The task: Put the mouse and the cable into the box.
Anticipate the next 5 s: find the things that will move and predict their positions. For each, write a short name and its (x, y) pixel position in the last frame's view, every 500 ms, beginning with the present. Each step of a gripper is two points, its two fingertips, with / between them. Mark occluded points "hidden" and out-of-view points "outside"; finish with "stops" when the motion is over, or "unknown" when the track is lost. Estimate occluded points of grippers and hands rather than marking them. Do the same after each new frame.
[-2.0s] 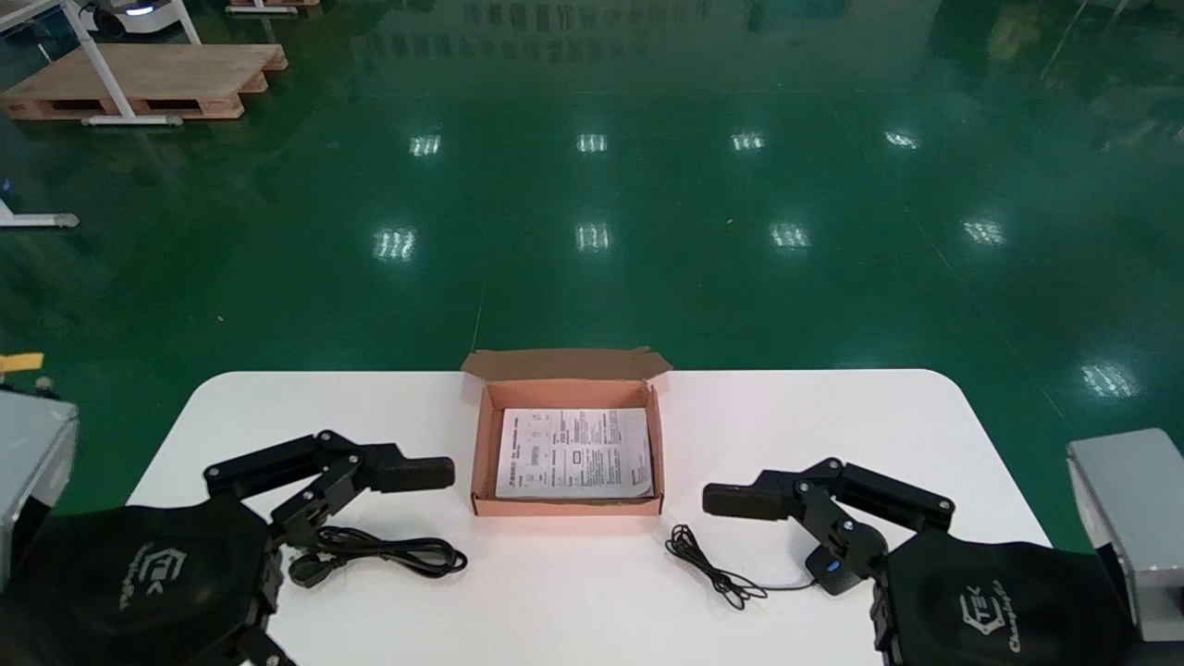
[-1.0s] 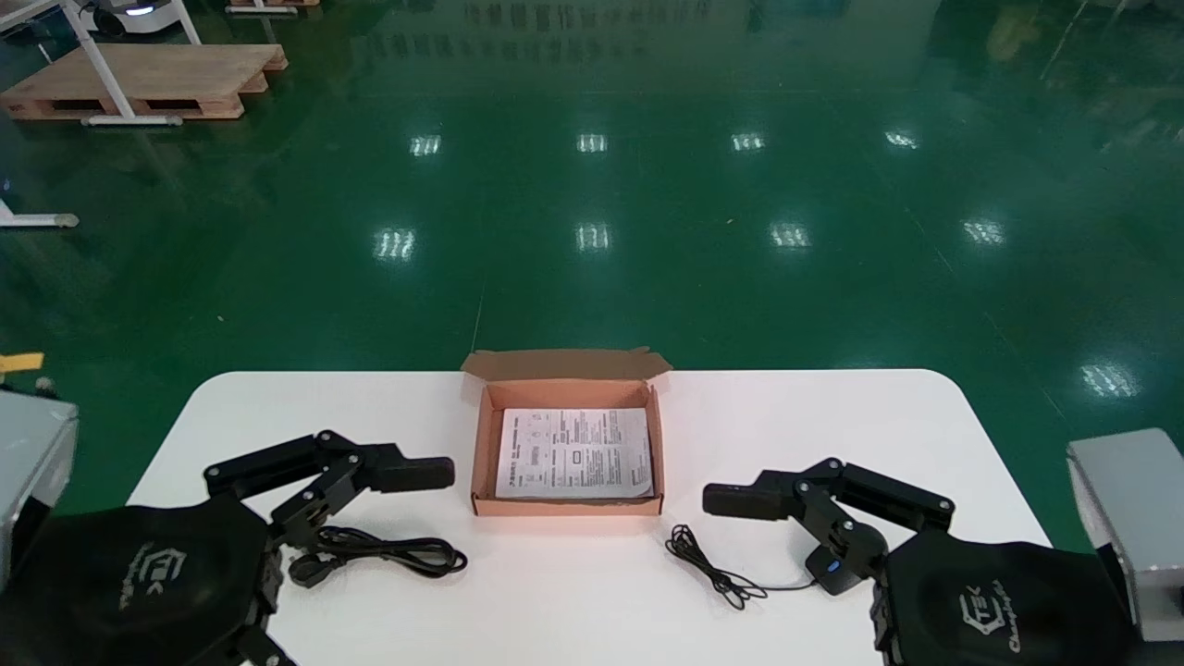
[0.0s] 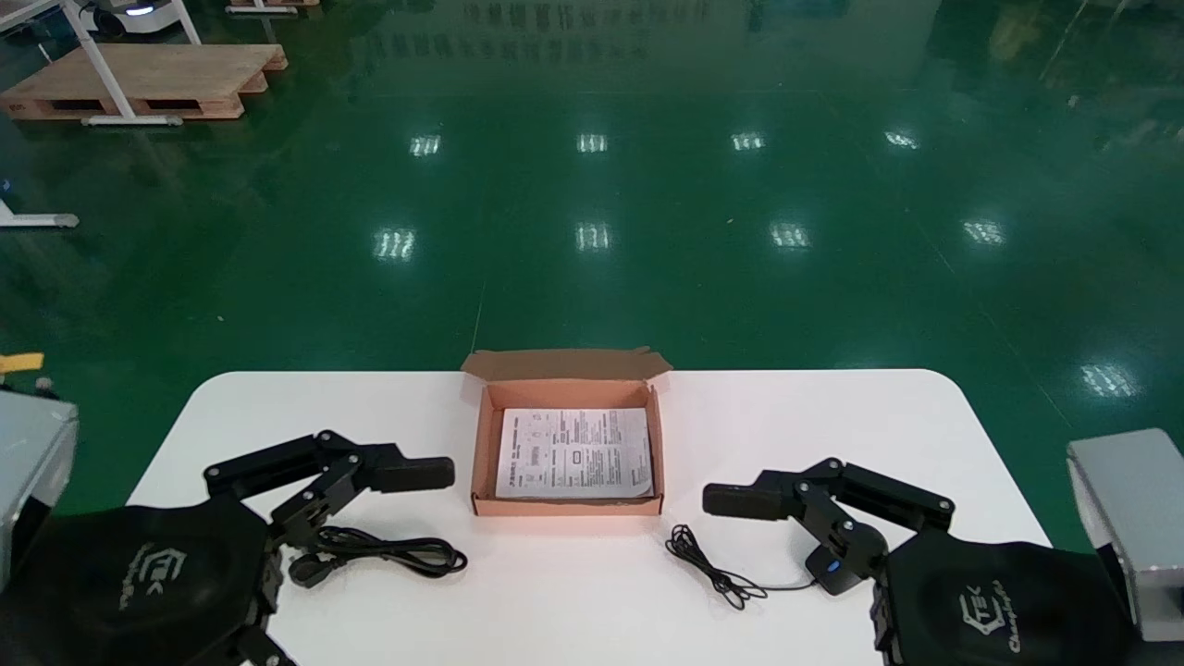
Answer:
robot's left gripper: outside/(431, 498) outside/(383, 626) outside/(256, 613) outside/(305, 585) (326, 618)/(347, 539) (359, 589)/(374, 515) (366, 587)/(380, 514) (374, 583)/(389, 513) stops
robot's right gripper: outside/(723, 524) outside/(679, 541) (652, 609)/(663, 513) (667, 621)/(679, 526) (686, 628)/(700, 545) (690, 608)/(710, 536) (693, 605)/(714, 535) (693, 606)/(713, 535) (696, 609)/(717, 541) stops

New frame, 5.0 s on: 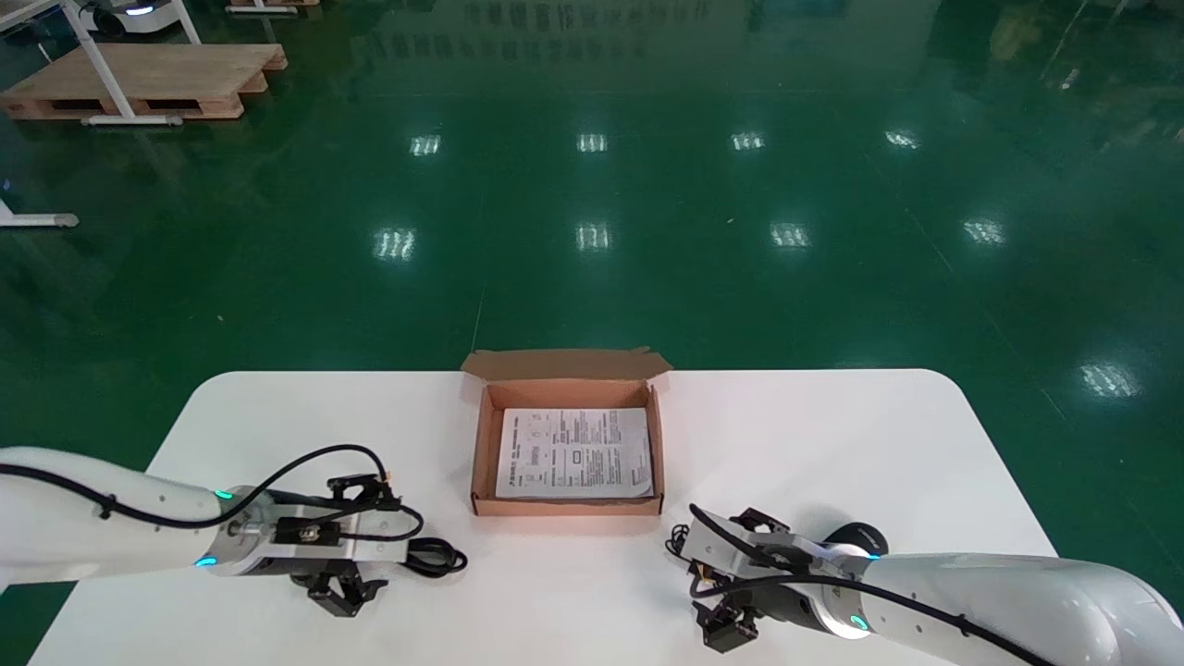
black coiled power cable: (376, 553) (376, 553) (385, 542) (385, 542) (413, 376) (477, 386) (542, 396) (565, 433) (568, 439) (575, 457) (575, 462)
black wired mouse: (814, 564) (814, 564) (814, 562) (814, 562) (797, 444) (786, 371) (775, 298) (766, 332) (783, 335) (773, 339) (724, 343)
robot's left gripper: (379, 580)/(393, 514) (385, 570)/(394, 524) (390, 556)/(394, 538) (391, 539)/(392, 531) (434, 408)/(435, 400) (535, 388)/(536, 380) (536, 401)/(537, 394) (560, 436)/(562, 429) (568, 439)/(570, 431) (547, 431)/(554, 410) (370, 346)/(373, 301)
robot's right gripper: (702, 602)/(722, 541) (702, 592)/(716, 550) (705, 578)/(710, 563) (709, 554)/(711, 549) (756, 369)/(758, 365) (776, 244)/(778, 240) (775, 239)/(778, 235) (776, 238)/(778, 235) (775, 238)/(778, 235) (773, 241)/(776, 237) (734, 256)/(737, 252)

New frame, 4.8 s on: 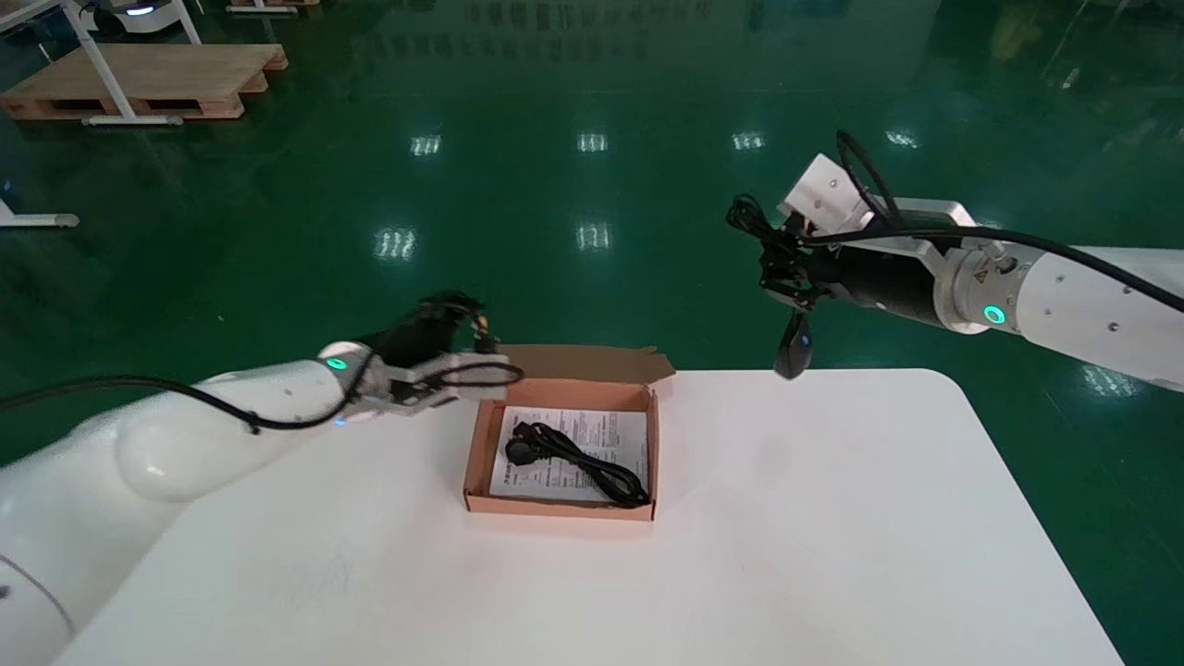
black wired mouse: (784, 322) (634, 374) (506, 419) (480, 429) (509, 418) (518, 427) (528, 451) (543, 458) (559, 466) stops
robot's left gripper: (460, 374)/(466, 339) (300, 355)/(302, 298) (295, 371)/(298, 306) (277, 374)/(281, 309) (258, 372)/(260, 306) (252, 373)/(253, 307) (252, 374)/(253, 307) (252, 375)/(252, 308) (253, 381)/(253, 314) (281, 474)/(272, 406) (357, 568)/(340, 496)
robot's right gripper: (761, 249)/(763, 246) (651, 269)/(653, 265) (476, 341)/(477, 337) (450, 377)/(451, 372) (482, 354)/(484, 350) (480, 367)/(481, 363) (519, 380)/(520, 376) (529, 383)/(532, 373) (530, 404)/(539, 374) (545, 476)/(573, 421) (563, 522)/(601, 453)

